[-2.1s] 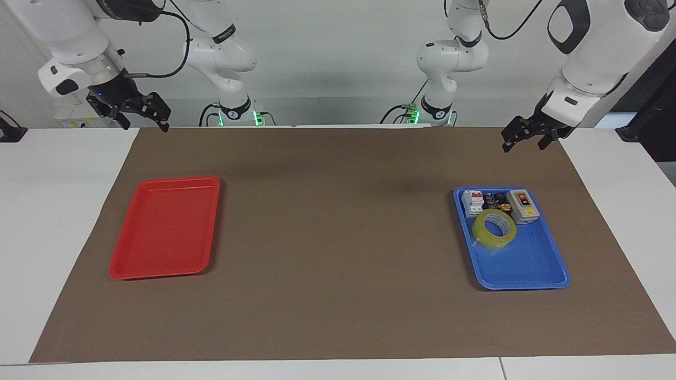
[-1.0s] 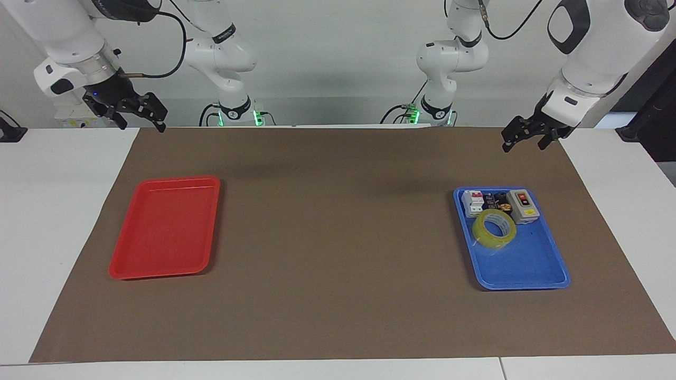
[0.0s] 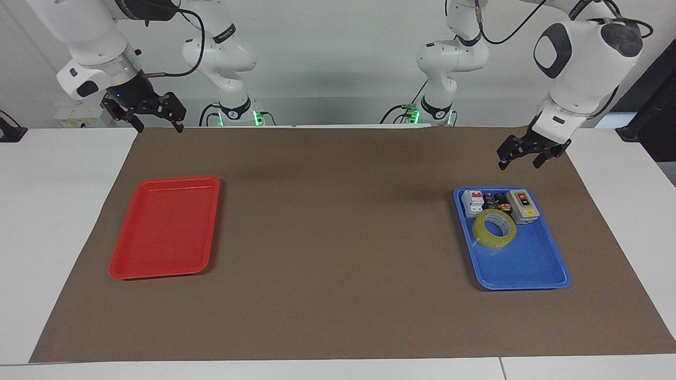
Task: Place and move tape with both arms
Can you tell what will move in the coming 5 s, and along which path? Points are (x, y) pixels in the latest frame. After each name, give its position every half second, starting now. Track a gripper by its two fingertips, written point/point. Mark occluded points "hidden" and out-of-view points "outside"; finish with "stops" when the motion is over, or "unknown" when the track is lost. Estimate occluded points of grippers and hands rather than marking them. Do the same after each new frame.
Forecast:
yellow tape roll: (494, 228) (494, 228) (494, 228) (494, 228) (494, 228) (499, 231) (496, 214) (416, 214) (344, 204) (308, 190) (307, 189)
robot's left gripper: (504, 167)/(536, 164) (504, 207)/(534, 205) (507, 232)/(534, 228) (501, 232)/(528, 229) (498, 231)/(520, 229) (511, 232)/(517, 231) (510, 216)/(517, 216) (424, 217)/(430, 216) (351, 207)/(357, 206) (312, 189)/(317, 188) (313, 189)/(319, 188)
robot's right gripper: (142, 129)/(179, 129) (166, 137)/(203, 134) (202, 155)/(238, 151) (232, 178)/(265, 175) (231, 178)/(264, 175) (233, 176)/(267, 173) (232, 177)/(266, 174) (210, 180)/(244, 180) (192, 182)/(225, 184) (189, 183)/(222, 184) (165, 185)/(199, 185)

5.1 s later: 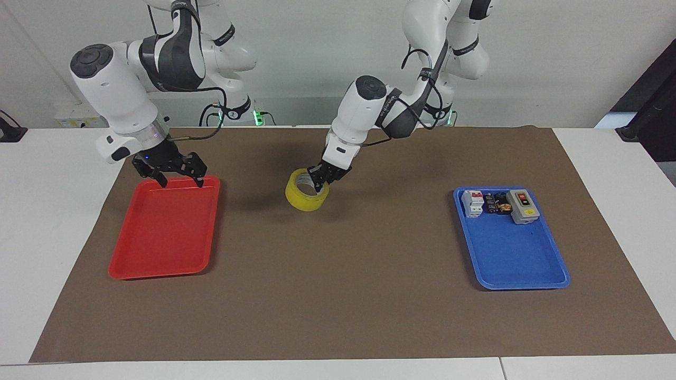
yellow tape roll: (307, 189) (321, 208) (328, 213) (328, 213) (328, 213) (328, 213) (328, 213) (328, 213) (328, 213) (329, 213) (307, 207)
robot's left gripper: (317, 191)/(322, 190) (332, 208)/(338, 206) (338, 212)/(345, 210) (368, 193)/(396, 184) (444, 171)/(474, 165) (503, 155)/(533, 150) (518, 149)/(549, 145) (513, 149)/(545, 146) (503, 150)/(536, 147) (507, 152)/(540, 149) (510, 150)/(543, 147)
robot's right gripper: (166, 185)/(200, 185) (169, 185)/(202, 185) (172, 185)/(205, 184) (179, 184)/(213, 183) (243, 184)/(276, 182) (289, 200)/(321, 197) (301, 219)/(330, 216) (298, 217)/(324, 216) (298, 215)/(321, 214) (305, 213)/(320, 212) (303, 209)/(309, 209)

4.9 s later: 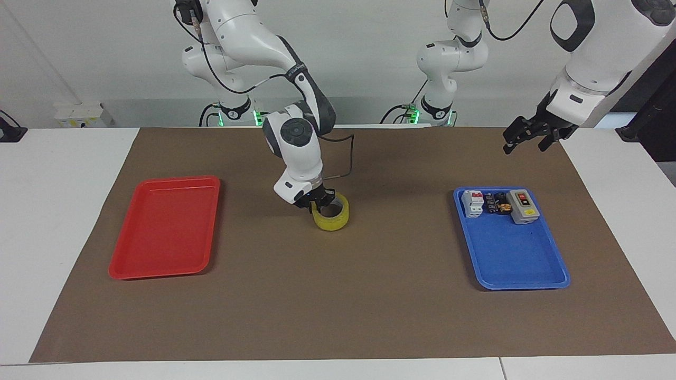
yellow tape roll: (331, 211) (247, 196) (178, 195) (163, 210) (173, 228) stops
robot's right gripper: (311, 212)/(318, 211) (232, 196)/(240, 195) (149, 196)/(156, 195) (139, 211)/(147, 210) (152, 229)/(159, 228) (149, 230)/(163, 228) (128, 218)/(162, 215) (128, 163)/(164, 164) (119, 116)/(154, 119) (104, 110)/(139, 114) (96, 116)/(133, 122)

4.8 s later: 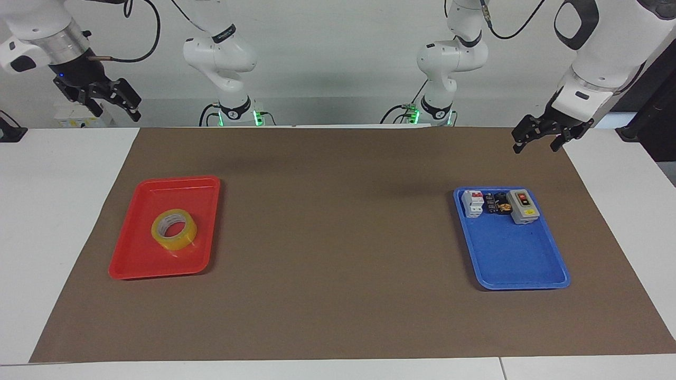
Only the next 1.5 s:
robot's right gripper: (100, 114)/(136, 118) (102, 118)/(139, 123) (119, 122)/(158, 124) (128, 123)/(168, 125)

